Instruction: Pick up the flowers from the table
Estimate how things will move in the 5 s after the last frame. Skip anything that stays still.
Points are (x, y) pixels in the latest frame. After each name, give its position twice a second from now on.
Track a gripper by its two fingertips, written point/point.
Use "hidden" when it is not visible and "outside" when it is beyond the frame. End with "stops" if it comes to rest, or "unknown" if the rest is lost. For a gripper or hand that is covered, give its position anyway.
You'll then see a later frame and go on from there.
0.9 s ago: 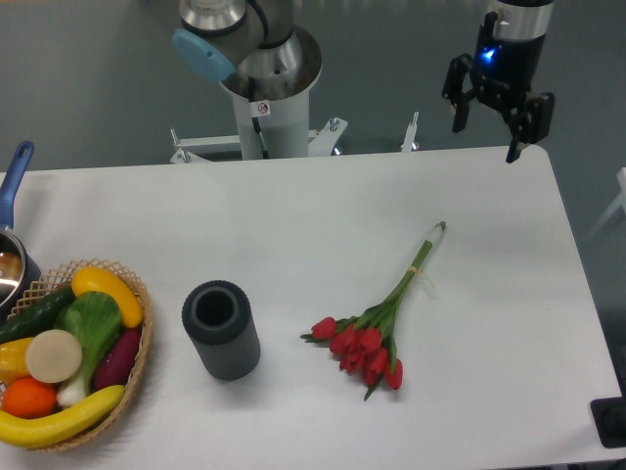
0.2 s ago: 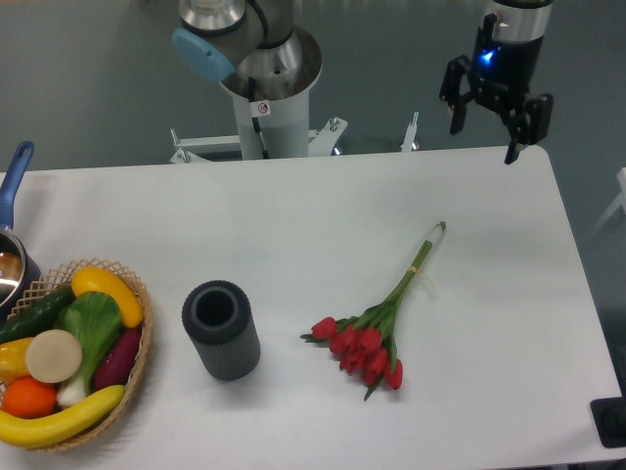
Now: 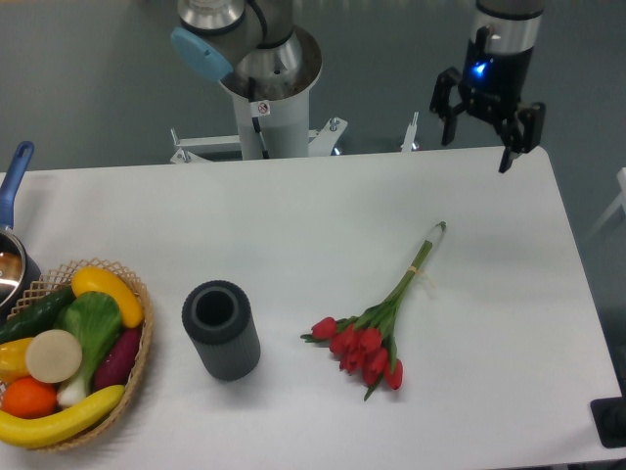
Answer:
red tulip bouquet: (375, 330) (375, 330) (375, 330) (375, 330) (375, 330) (375, 330) (374, 329) (371, 327) (371, 326) (374, 325) (381, 302)
gripper: (499, 164)/(447, 138) (474, 207)/(418, 186) (437, 257)/(385, 231) (415, 296)/(368, 271) (410, 305)/(365, 280) (407, 314)/(364, 288) (405, 315)/(362, 290) (395, 314)/(367, 297) (390, 311)/(375, 303) (394, 310)/(380, 302) (405, 294)/(388, 286)

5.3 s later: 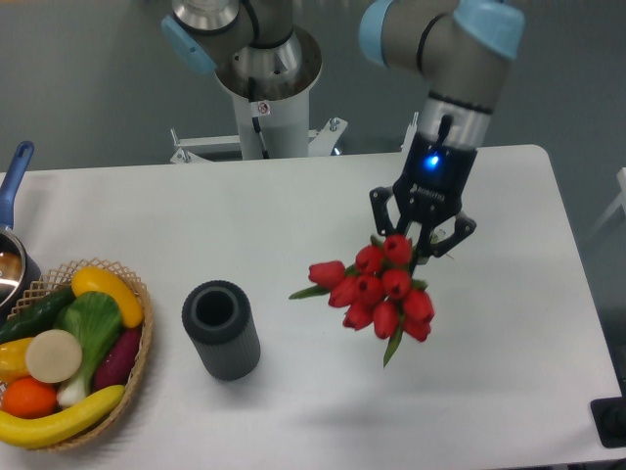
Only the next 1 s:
red tulip bouquet: (386, 284) (409, 242) (415, 225)
gripper: (408, 276)/(389, 268) (424, 254)/(402, 245) (420, 249)/(399, 238)

